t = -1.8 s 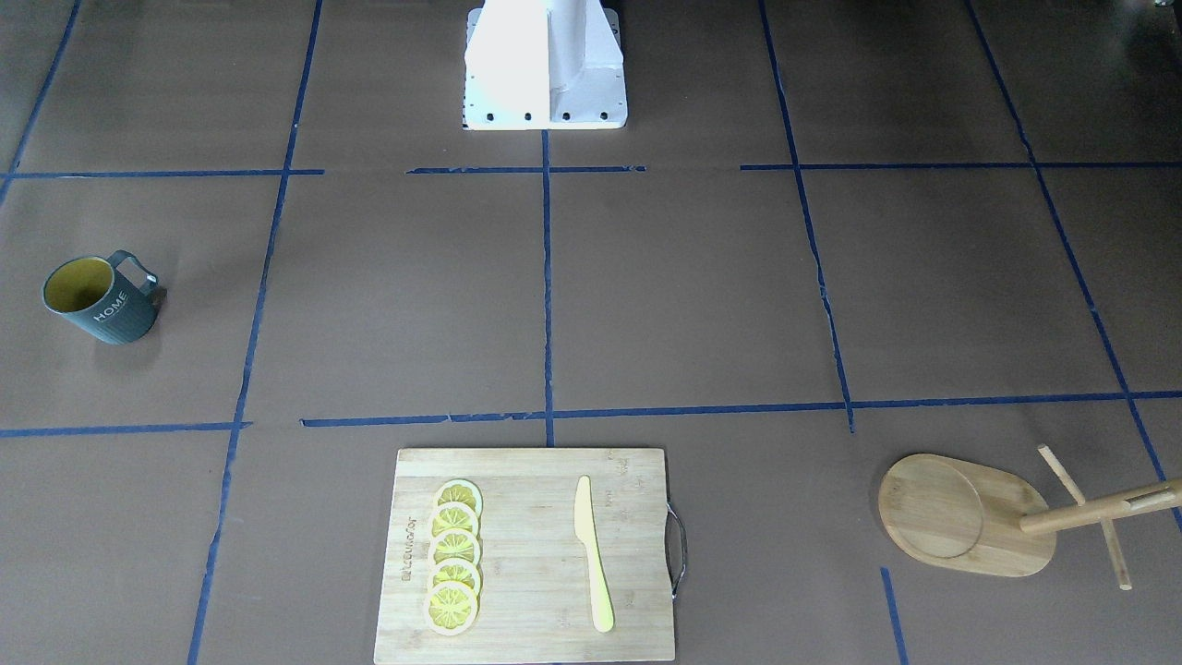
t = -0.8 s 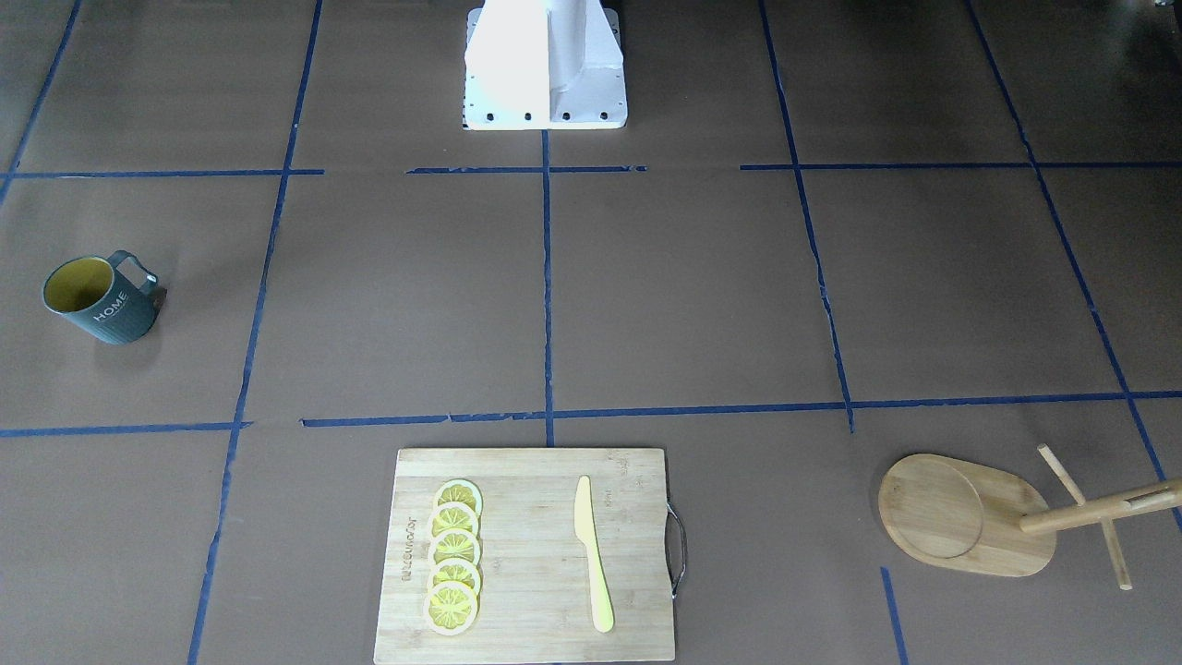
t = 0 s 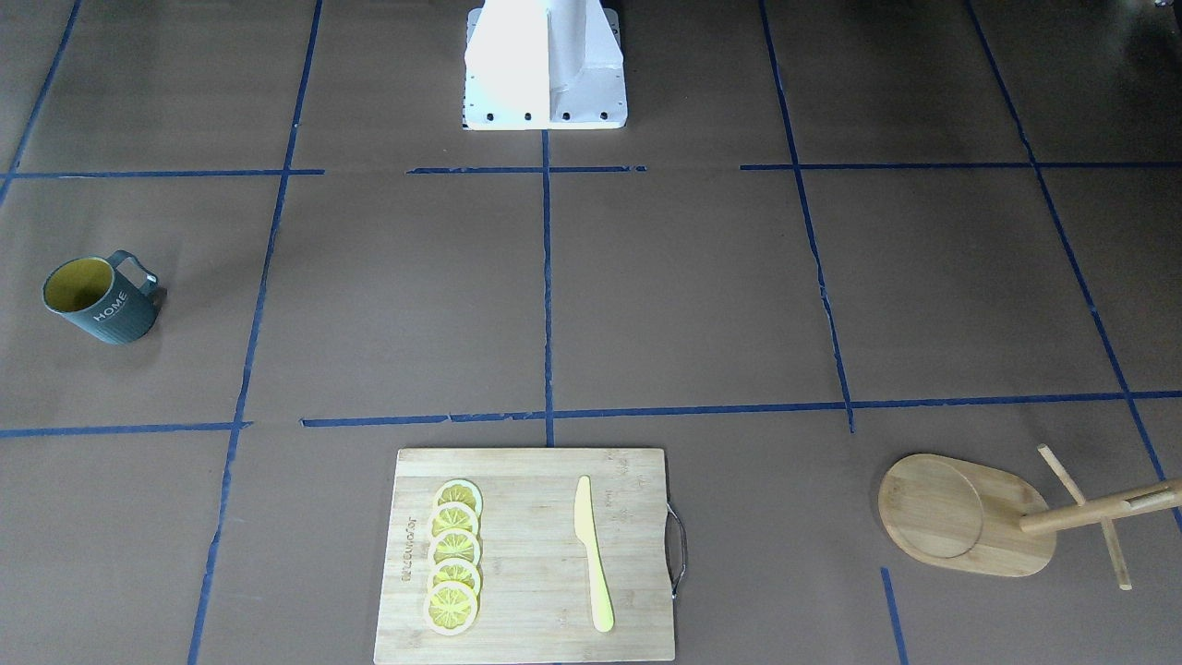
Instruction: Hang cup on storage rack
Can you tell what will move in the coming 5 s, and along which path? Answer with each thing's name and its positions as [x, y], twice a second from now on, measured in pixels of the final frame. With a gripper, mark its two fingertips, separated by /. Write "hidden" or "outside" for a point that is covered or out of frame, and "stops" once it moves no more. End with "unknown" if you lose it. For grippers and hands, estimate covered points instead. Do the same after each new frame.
blue mug with yellow interior: [102, 297] [102, 297] [102, 297] [102, 297] [187, 288] [278, 279] [369, 269] [436, 273] [499, 279] [538, 283] [536, 284]
robot's left gripper: outside outside outside outside outside outside outside outside stops
robot's right gripper: outside [28, 292]/outside [74, 296]/[8, 308] [81, 298]/[22, 307] [73, 302]/[64, 303] [150, 286]/[147, 287] [328, 272]/[325, 273] [471, 269]/[468, 269] [508, 271]/[505, 271] [511, 275]/[507, 274] [532, 275]/[489, 271]

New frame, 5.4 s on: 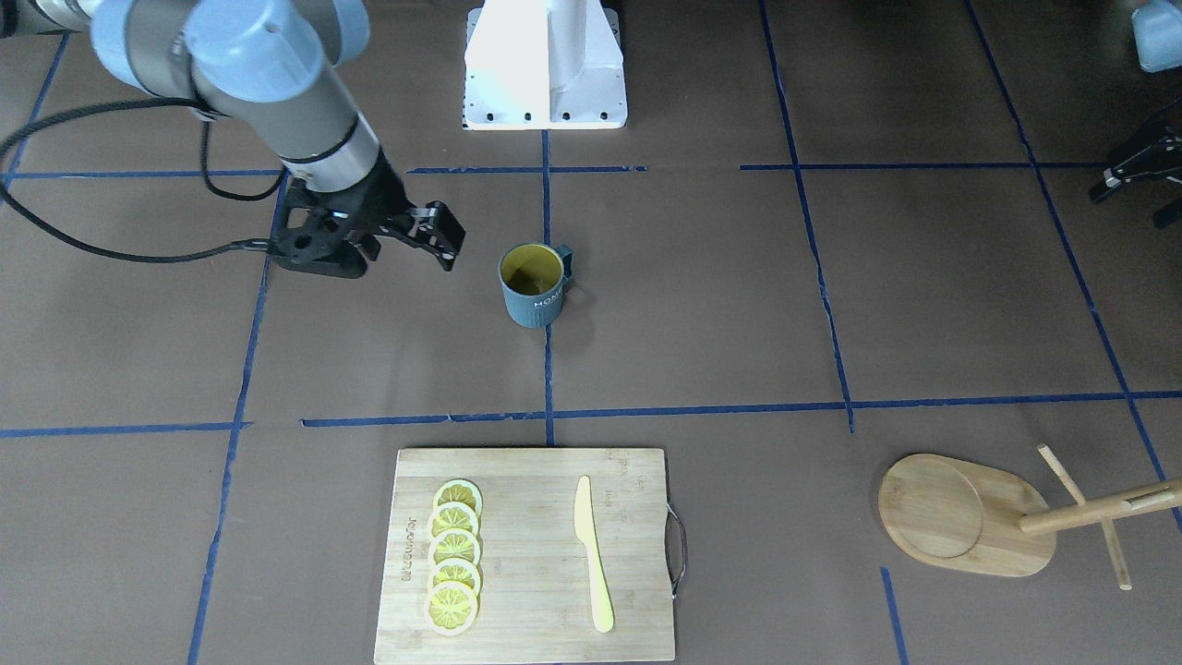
robot's left gripper: [1146, 225]/[1087, 201] [1006, 272]/[945, 237] [812, 287]/[759, 243] [671, 267]/[626, 231] [619, 247]/[571, 211] [603, 260]/[554, 227] [602, 267]/[555, 234] [590, 269]/[547, 234] [583, 271]/[545, 239] [578, 277]/[545, 250] [571, 276]/[548, 255]
robot's right gripper: [445, 265]/[377, 257] [229, 265]/[158, 258] [31, 268]/outside outside outside outside stops

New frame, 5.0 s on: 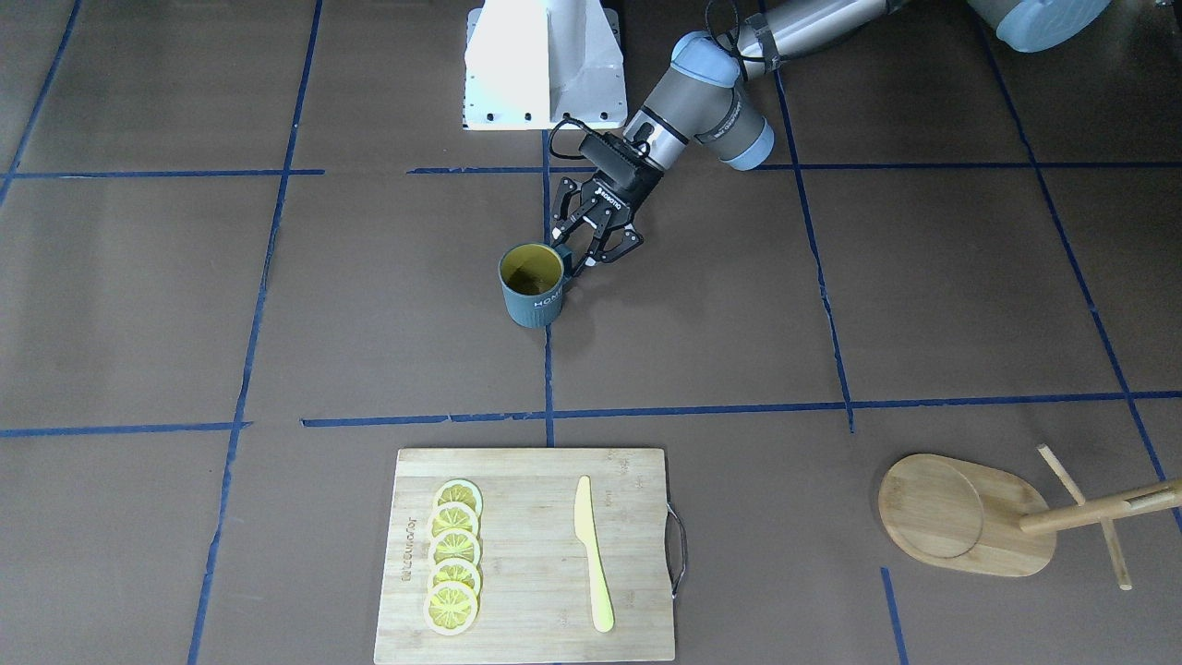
blue mug with yellow interior: [536, 284] [536, 286] [537, 287] [552, 291] [614, 310] [748, 364] [883, 418] [976, 456] [1041, 485] [1073, 496] [1087, 499]
robot's left gripper: [571, 276]/[548, 255] [563, 271]/[550, 260] [562, 273]/[552, 264] [574, 275]/[561, 265] [620, 281]/[608, 270] [705, 306]/[697, 297] [845, 368]/[844, 364] [950, 407]/[959, 410] [1010, 432]/[1028, 436] [1045, 444]/[1066, 449] [1059, 444]/[1082, 449]

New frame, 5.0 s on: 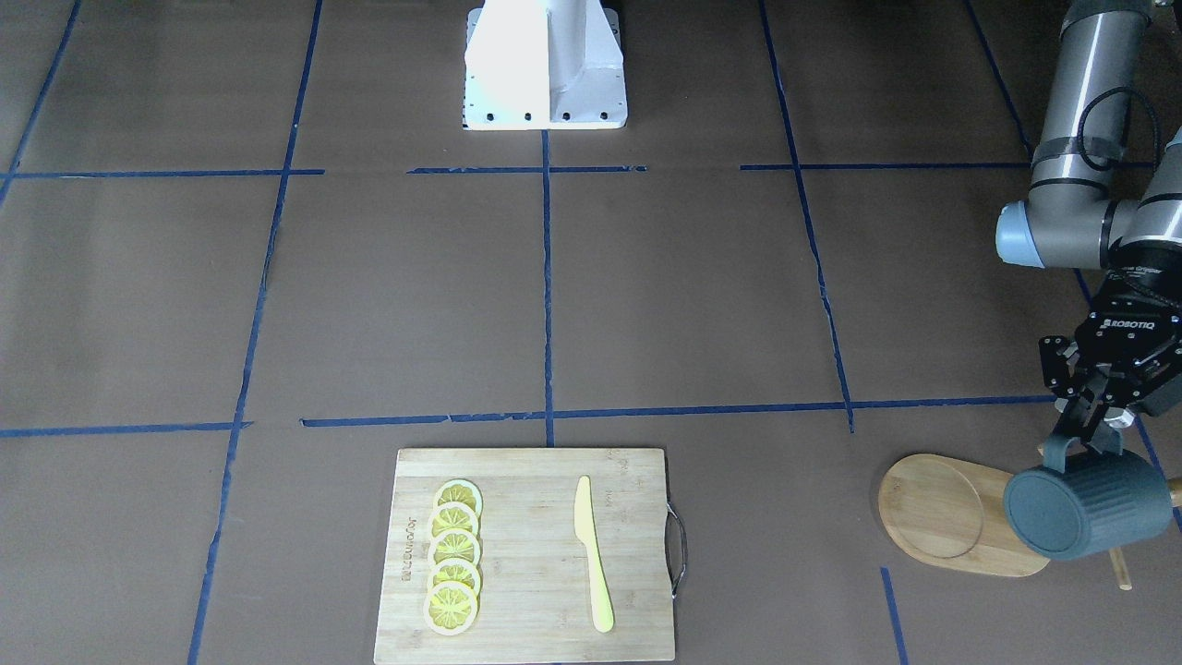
blue mug with yellow interior: [1088, 499] [1096, 496] [1105, 493] [1113, 490] [1111, 491] [1109, 493] stops
robot's left gripper: [1060, 444]/[1083, 449] [1080, 441]/[1105, 447] [1093, 438]/[1118, 444] [1099, 437]/[1124, 443] [1089, 432]/[1131, 442] [1063, 411]/[1170, 434] [1071, 389]/[1151, 392] [1105, 384]/[1132, 368] [1139, 403]/[1113, 388] [1180, 418]/[1120, 411] outside/[1163, 421]

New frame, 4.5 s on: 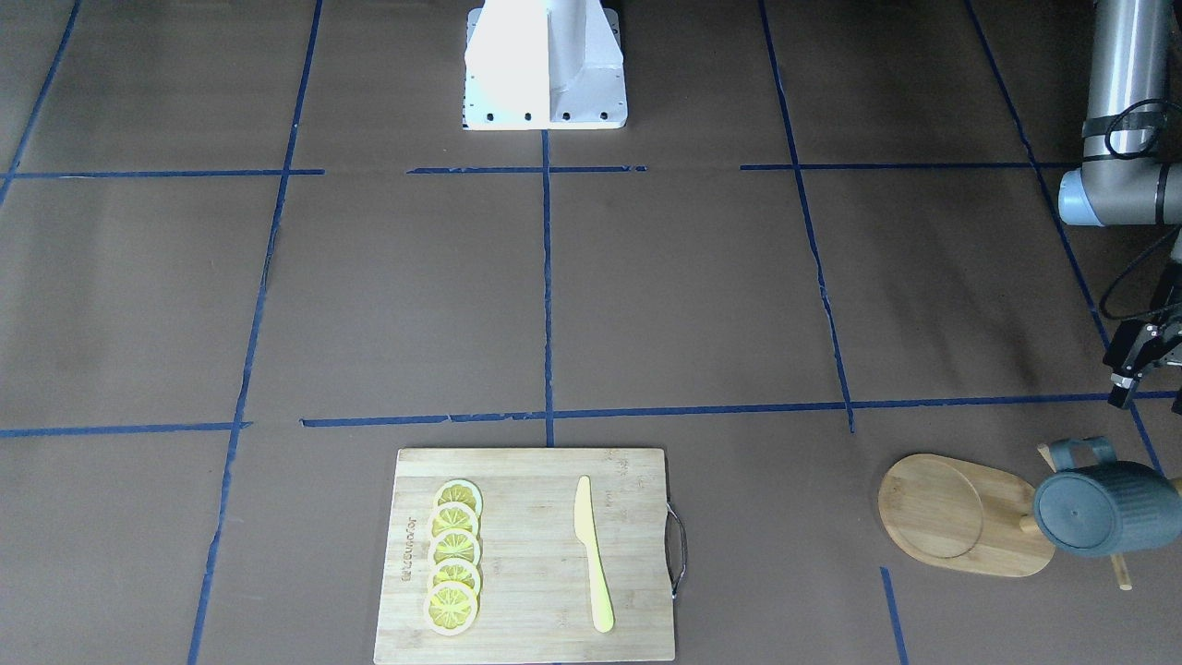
robot's left gripper: [1174, 417]/[1116, 409] outside/[1159, 422] outside outside outside outside/[1165, 197] outside/[1176, 190] outside/[1176, 190] outside/[1178, 193] outside outside

